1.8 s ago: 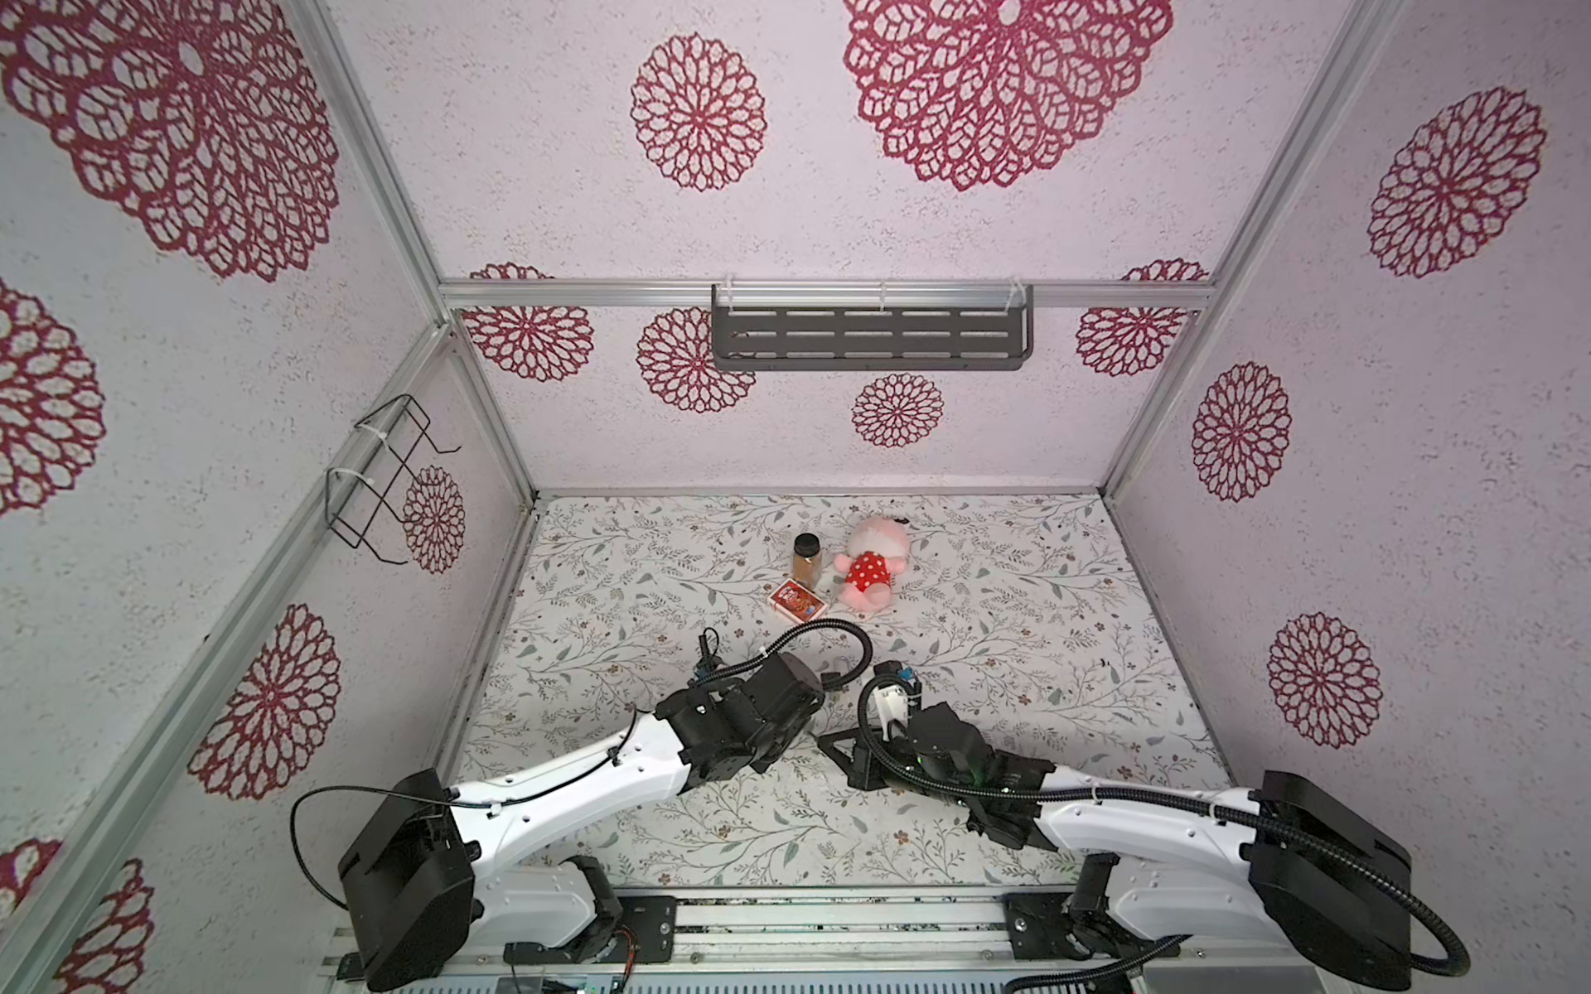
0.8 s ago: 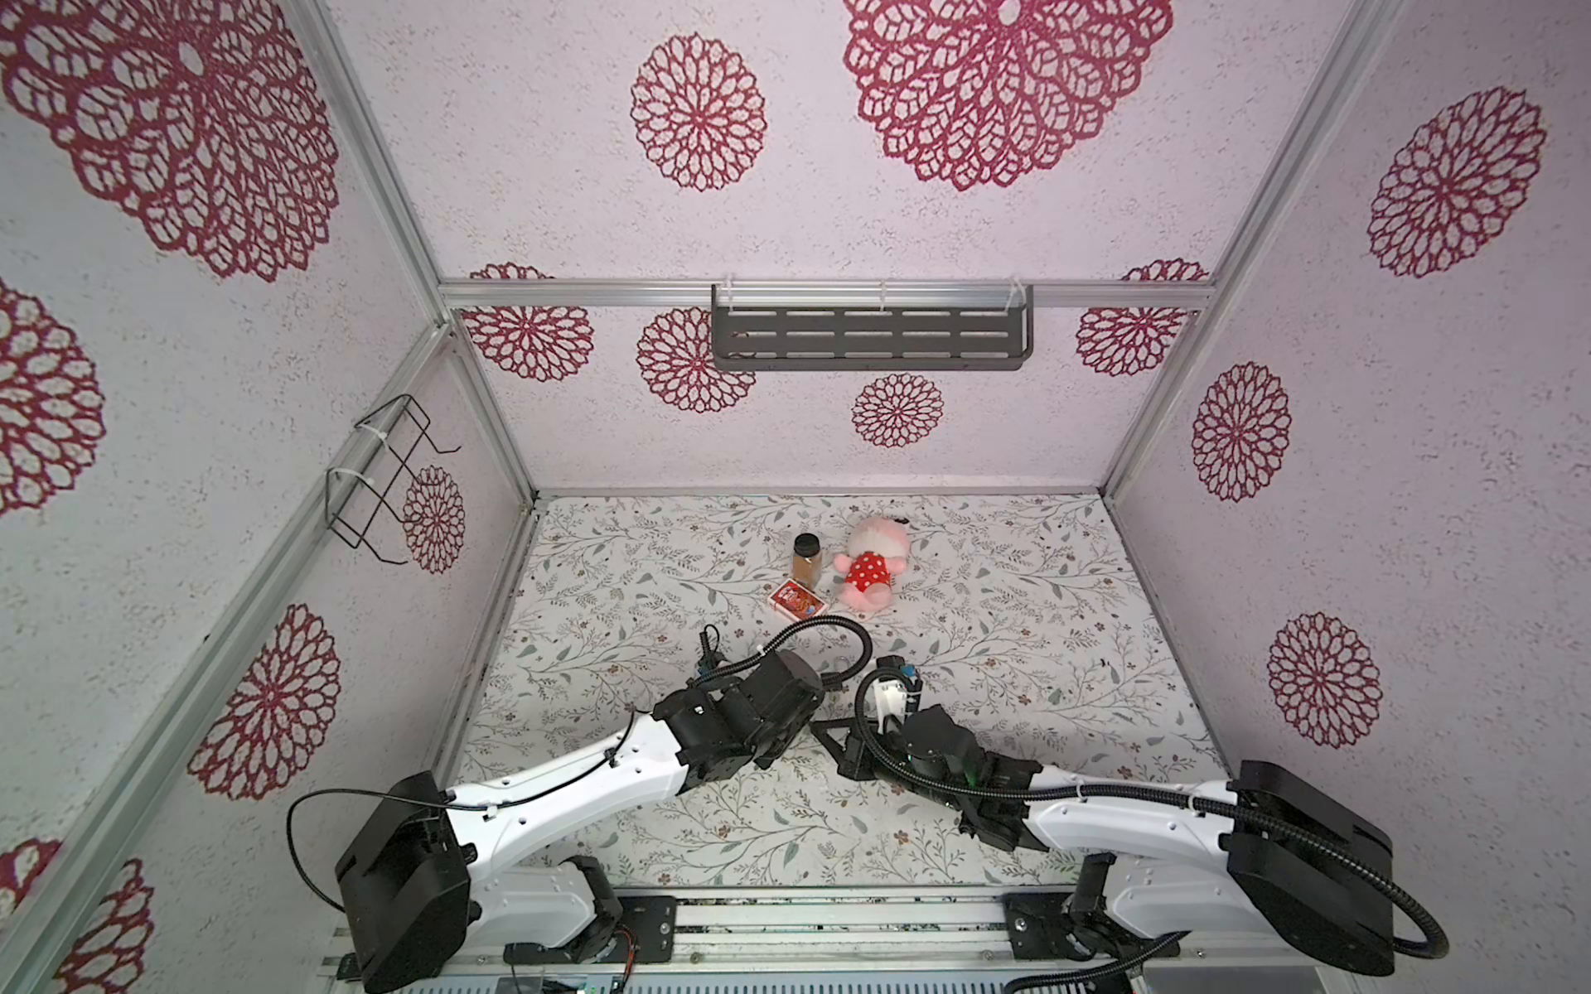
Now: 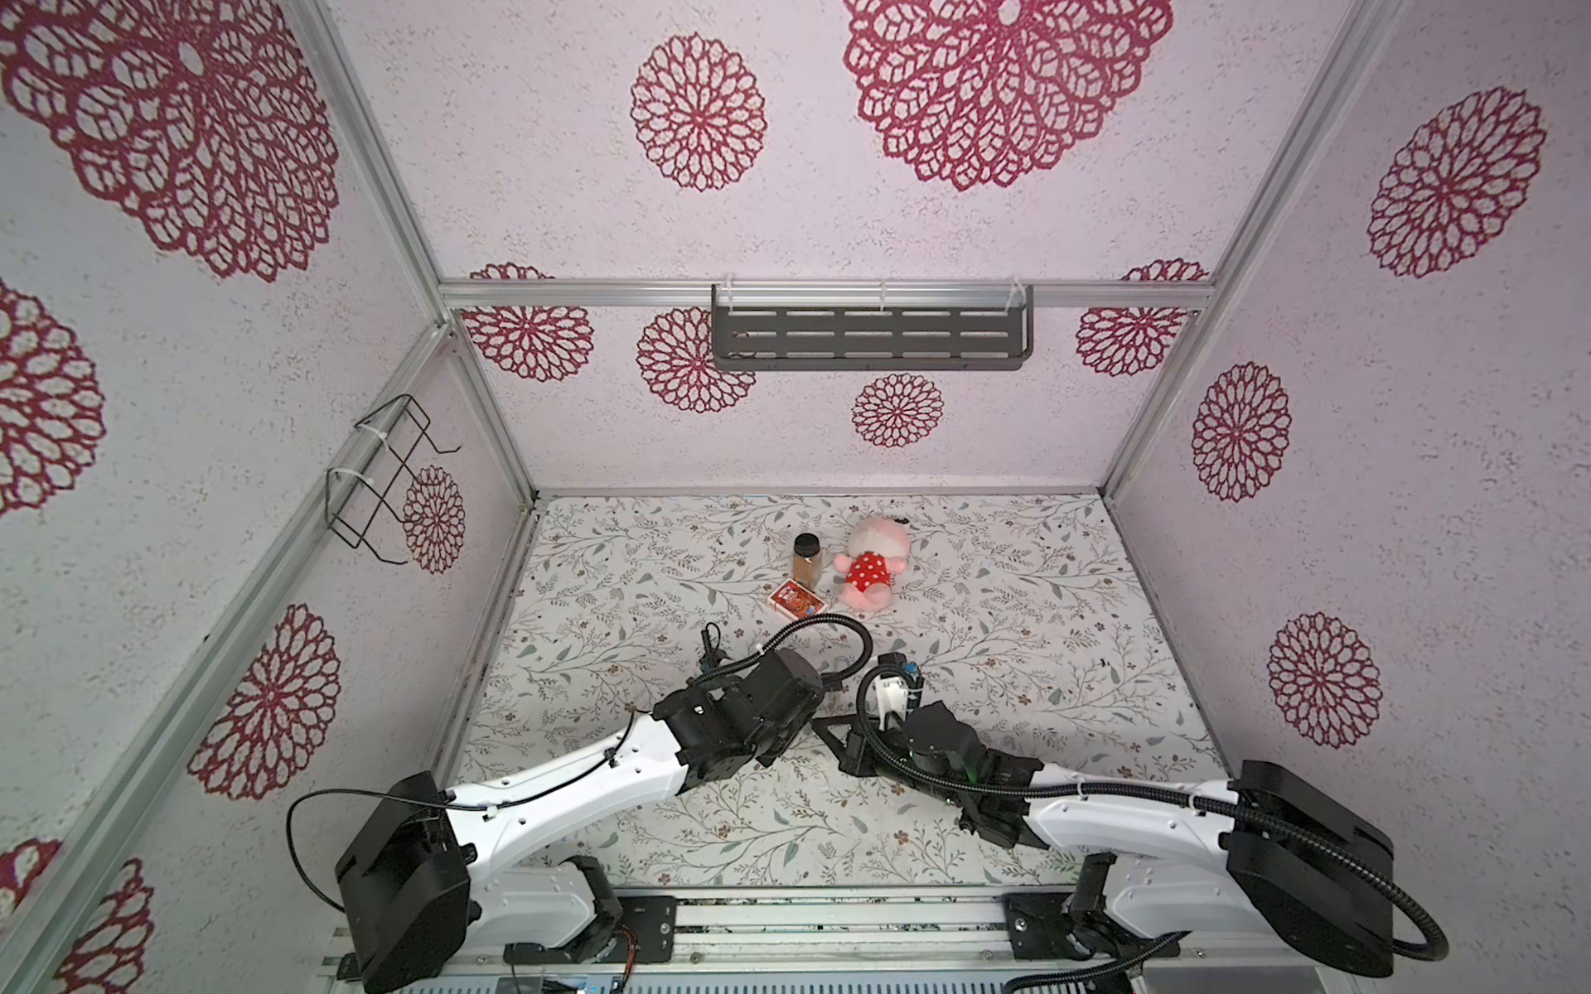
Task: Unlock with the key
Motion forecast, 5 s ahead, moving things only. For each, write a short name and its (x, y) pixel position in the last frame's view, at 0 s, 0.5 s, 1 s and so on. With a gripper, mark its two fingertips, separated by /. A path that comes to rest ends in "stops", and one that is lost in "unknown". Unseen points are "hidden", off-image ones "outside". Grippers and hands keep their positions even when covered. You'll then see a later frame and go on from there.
robot's left gripper: (794, 712)/(805, 697) (797, 712)/(809, 697) (803, 710)/(814, 695) (808, 702)/(819, 687) (810, 698)/(819, 683) (809, 692)/(819, 677) (787, 683)/(799, 669) (747, 682)/(765, 679) (759, 682)/(777, 689) (771, 680)/(788, 688) (773, 681)/(790, 690)
robot's right gripper: (816, 722)/(817, 722) (819, 716)/(820, 716) (814, 711)/(815, 711) (818, 703)/(820, 704) (820, 699)/(820, 700) (821, 694)/(822, 695) (821, 687)/(833, 692) (833, 676)/(861, 679) (810, 675)/(847, 668) (794, 662)/(835, 648) (780, 655)/(825, 639)

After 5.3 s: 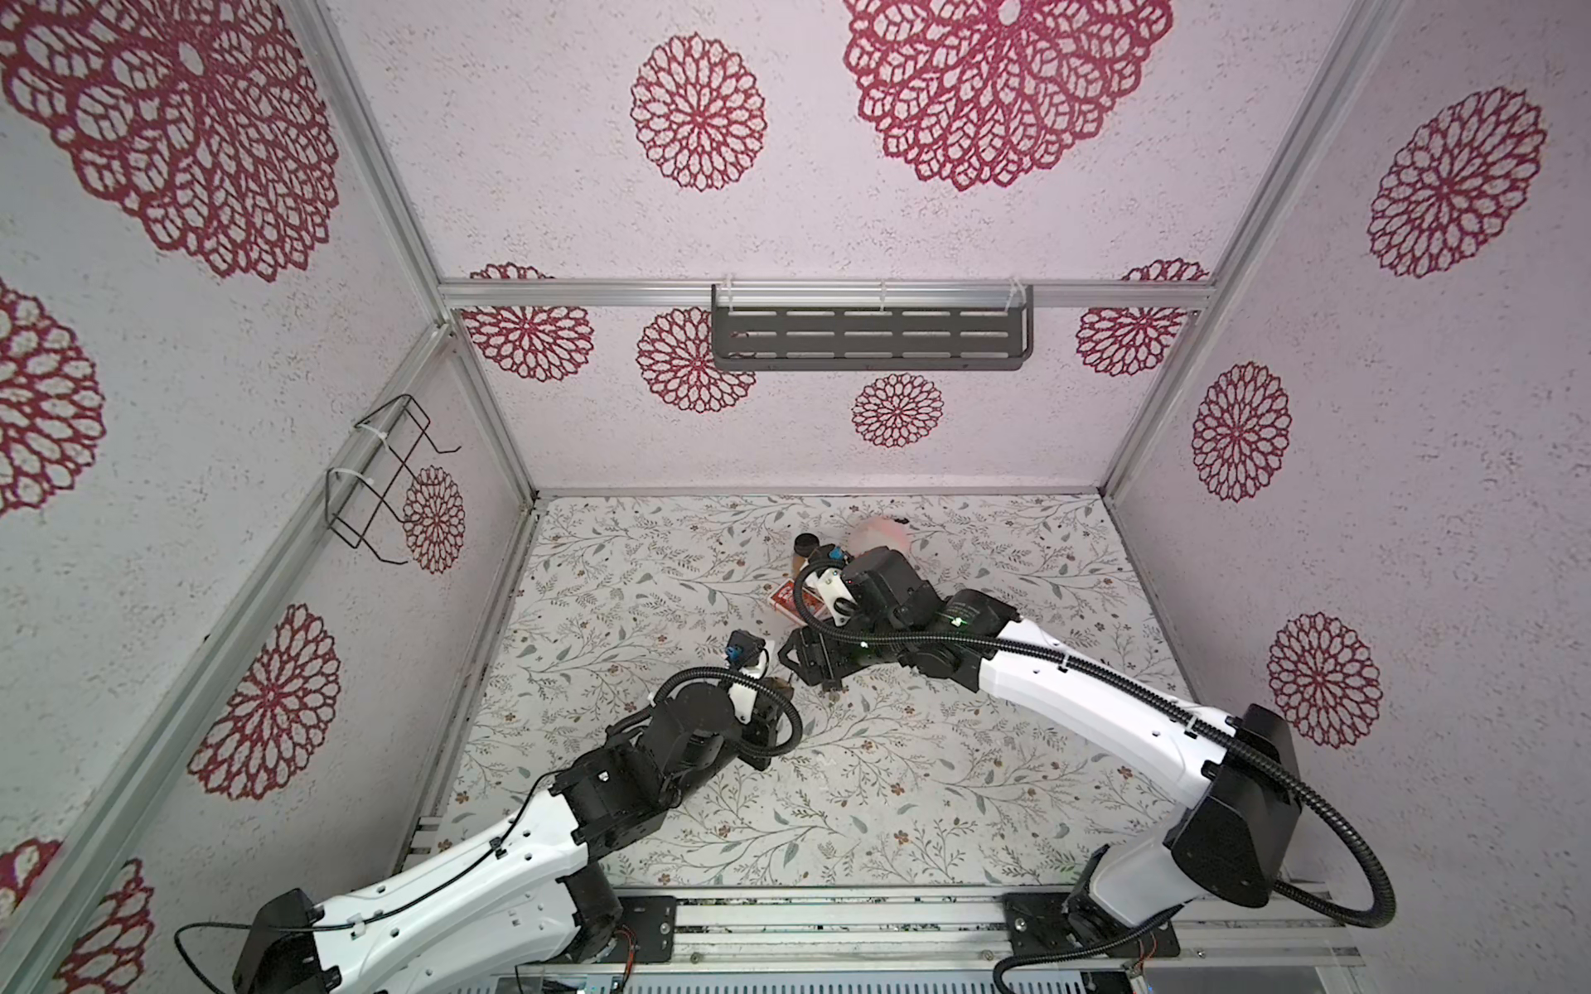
brass padlock: (781, 688) (778, 691) (778, 689) hidden hidden hidden hidden hidden (840, 768) stops
small key: (788, 676) (788, 678) (786, 678) hidden hidden hidden hidden hidden (845, 785) stops
robot's left gripper: (773, 683)/(790, 691) (770, 683)/(787, 692) (769, 684)/(787, 692) (778, 712)/(796, 714) (820, 744)/(838, 741) (830, 762)/(848, 758) (831, 768)/(849, 764) (826, 771)/(860, 762) (707, 651)/(769, 621) (503, 678)/(567, 641) (538, 635)/(601, 615)
robot's right gripper: (783, 655)/(829, 638) (797, 671)/(842, 654) (811, 672)/(854, 658) (870, 679)/(914, 677) (915, 688)/(959, 698) (927, 693)/(976, 708) (930, 692)/(978, 708) (933, 691)/(980, 707) (993, 645)/(1049, 668) (1064, 667)/(1129, 695) (1036, 638)/(1098, 651)

